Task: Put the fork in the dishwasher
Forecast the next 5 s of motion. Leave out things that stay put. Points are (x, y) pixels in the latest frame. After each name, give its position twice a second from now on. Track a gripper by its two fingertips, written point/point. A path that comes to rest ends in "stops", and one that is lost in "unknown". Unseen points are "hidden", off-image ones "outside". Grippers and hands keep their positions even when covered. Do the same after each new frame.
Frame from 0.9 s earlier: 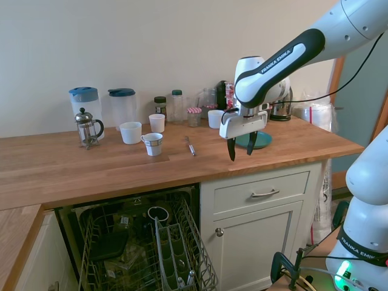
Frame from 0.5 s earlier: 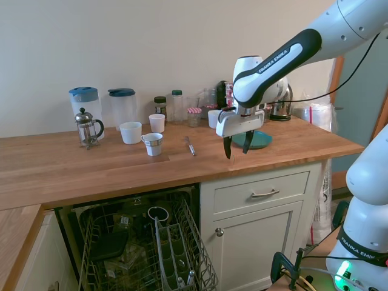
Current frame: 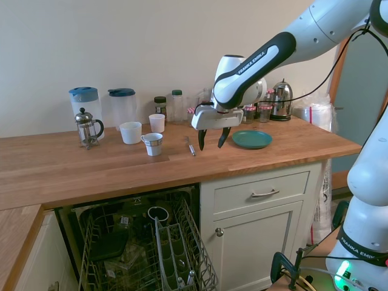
metal fork with white handle: (190, 146) (190, 146) (190, 146) (190, 146) (190, 146) (190, 146) (190, 146) (191, 143) (191, 140) (193, 138) (196, 148)
robot gripper: (201, 150)/(219, 148) (191, 149)/(209, 146) (185, 151)/(203, 149) (183, 152)/(202, 150) (183, 152)/(201, 150) (185, 152)/(198, 151) (189, 152)/(193, 152) (191, 145)/(195, 145) (193, 139)/(197, 138) (196, 131)/(200, 130) (199, 139)/(203, 138)

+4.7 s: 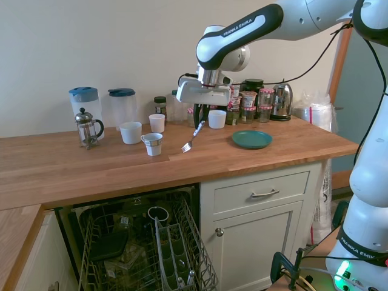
metal fork with white handle: (193, 137) (197, 154) (198, 172) (189, 195) (179, 218) (178, 224) (177, 231) (176, 233) (175, 234) stops
robot gripper: (197, 129)/(201, 128) (201, 144)/(205, 143) (202, 161)/(206, 160) (190, 186)/(195, 184) (177, 211)/(184, 209) (175, 218)/(181, 216) (173, 226)/(179, 223) (172, 228)/(177, 225) (170, 230)/(176, 227) stops

